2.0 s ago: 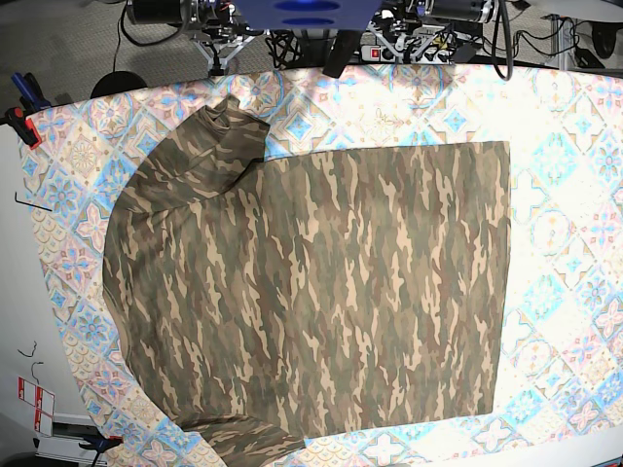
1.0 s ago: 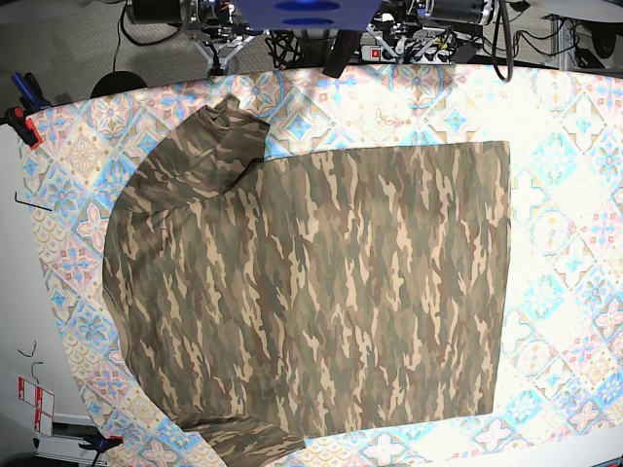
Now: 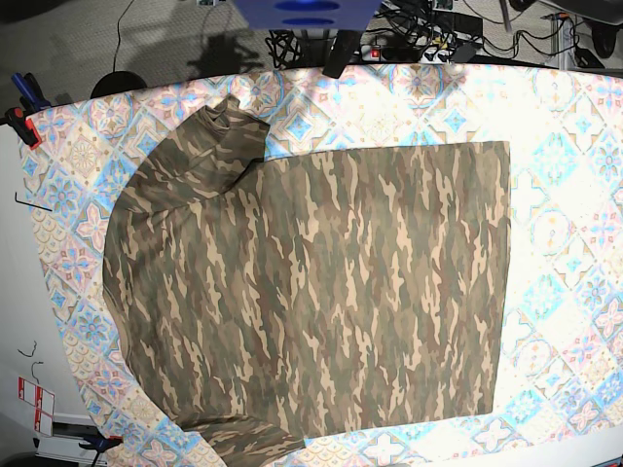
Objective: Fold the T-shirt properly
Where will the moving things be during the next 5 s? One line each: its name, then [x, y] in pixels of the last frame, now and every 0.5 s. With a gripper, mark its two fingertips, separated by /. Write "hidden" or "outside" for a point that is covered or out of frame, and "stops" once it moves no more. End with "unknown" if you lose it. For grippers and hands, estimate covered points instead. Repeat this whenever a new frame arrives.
robot's left gripper: [435, 12]/[434, 12] [448, 16]/[447, 16] [466, 46]/[465, 46] [467, 95]/[466, 95] [486, 145]/[473, 144] [525, 162]/[508, 160] [528, 168]/[511, 165] [535, 159]/[518, 156] [536, 149]/[522, 145] [544, 148]/[529, 149] [523, 147]/[507, 145]
robot's right gripper: outside outside [199, 2]/[199, 2] [179, 59]/[179, 59] [185, 109]/[168, 110] [188, 151]/[153, 146] [180, 153]/[161, 140] [195, 156]/[180, 141] [225, 151]/[209, 138] stops

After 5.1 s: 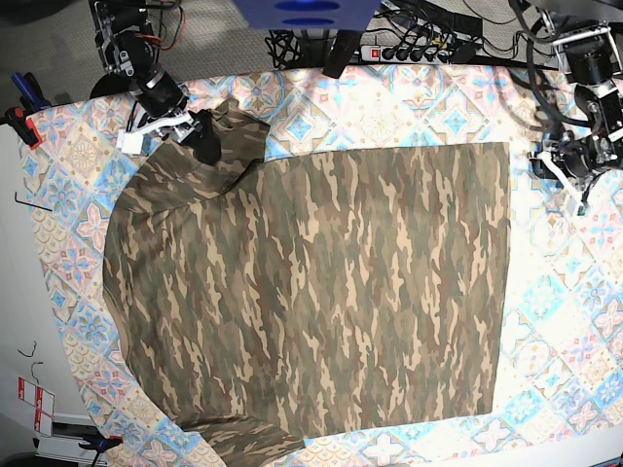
camouflage T-shirt: [305, 285] [305, 285] [305, 285] [305, 285] [305, 285] [305, 285] [305, 285] [305, 285] [307, 282] [315, 267] [303, 253]
robot's left gripper: [520, 147]/[503, 145] [502, 138]/[484, 132] [500, 135]/[482, 127] [516, 144]/[497, 139] [506, 134]/[491, 133] [525, 130]/[511, 132] [473, 151]/[459, 151] [473, 142]/[468, 142] [478, 141]/[475, 141] [497, 106]/[493, 106] [495, 87]/[492, 86]
robot's right gripper: [227, 146]/[209, 134] [228, 145]/[209, 134] [233, 154]/[214, 144] [242, 153]/[222, 144] [241, 153]/[222, 144] [241, 153]/[222, 143] [241, 152]/[222, 143] [245, 135]/[243, 134] [238, 130]/[237, 130] [213, 114]/[212, 114] [188, 82]/[187, 82]

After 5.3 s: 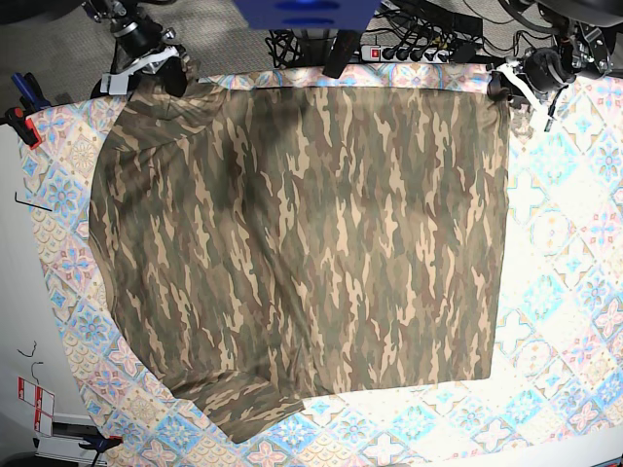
camouflage T-shirt: [296, 244] [294, 249] [293, 269] [294, 284] [295, 294] [296, 297] stops
robot's left gripper: [495, 83]/[491, 82] [490, 106]/[486, 106] [494, 137]/[491, 136] [500, 186]/[497, 185] [526, 206]/[522, 206] [512, 210]/[509, 210] [511, 210]/[508, 210] [501, 209]/[497, 209] [498, 209]/[494, 208] [491, 208]/[487, 207] [489, 208]/[485, 207]
robot's right gripper: [187, 83]/[187, 82] [187, 113]/[187, 113] [180, 145]/[179, 145] [173, 192]/[172, 192] [167, 223]/[166, 223] [162, 242]/[162, 242] [161, 262]/[160, 262] [194, 284]/[184, 286] [206, 314]/[168, 327] [197, 319]/[155, 329] [168, 278]/[127, 280]

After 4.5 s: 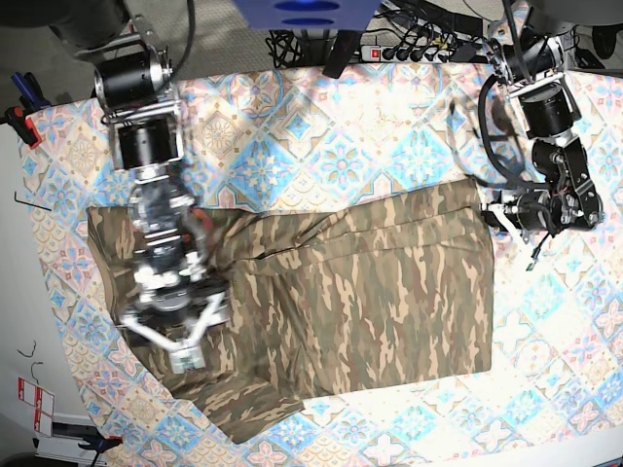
robot's left gripper: [491, 208]/[487, 207] [489, 208]/[485, 207] [490, 204]/[486, 203] [489, 204]/[485, 203] [489, 205]/[485, 204] [476, 200]/[472, 199] [476, 201]/[472, 200] [489, 235]/[473, 228] [504, 210]/[488, 201] [501, 200]/[485, 192] [502, 199]/[486, 192]
robot's right gripper: [197, 319]/[155, 329] [168, 278]/[127, 280] [188, 277]/[149, 281] [175, 297]/[170, 297] [218, 336]/[214, 337] [264, 343]/[233, 356] [188, 352]/[138, 343] [100, 297]/[51, 278] [120, 230]/[72, 212] [145, 234]/[108, 208] [151, 266]/[123, 237]

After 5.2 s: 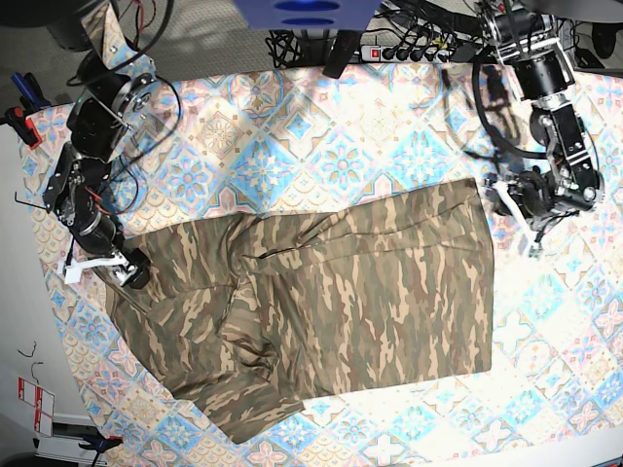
robot's left gripper: [513, 202]/[497, 196] [496, 205]/[482, 204] [458, 218]/[444, 218] [446, 217]/[435, 216] [444, 216]/[438, 215] stops

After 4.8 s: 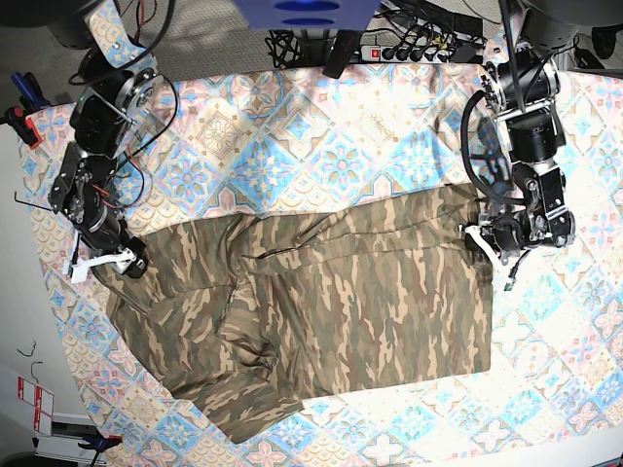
camouflage T-shirt: [300, 304] [299, 302] [297, 301] [296, 300] [277, 263] [273, 228] [286, 215] stops
robot's left gripper: [446, 215]/[440, 214] [447, 218]/[441, 216] [445, 216]/[439, 213] [442, 209]/[438, 208] [444, 159]/[441, 158] [492, 138]/[490, 137] [507, 135]/[505, 134] [520, 137]/[503, 130] [526, 137]/[509, 130] [537, 169]/[520, 162] [540, 201]/[523, 194]
robot's right gripper: [147, 266]/[130, 252] [157, 276]/[141, 266] [156, 270]/[145, 263] [150, 234]/[148, 233] [132, 197]/[130, 197] [107, 152]/[105, 151] [116, 137]/[114, 136] [123, 141]/[104, 135] [63, 166]/[43, 157] [74, 239]/[52, 233] [113, 280]/[87, 274]

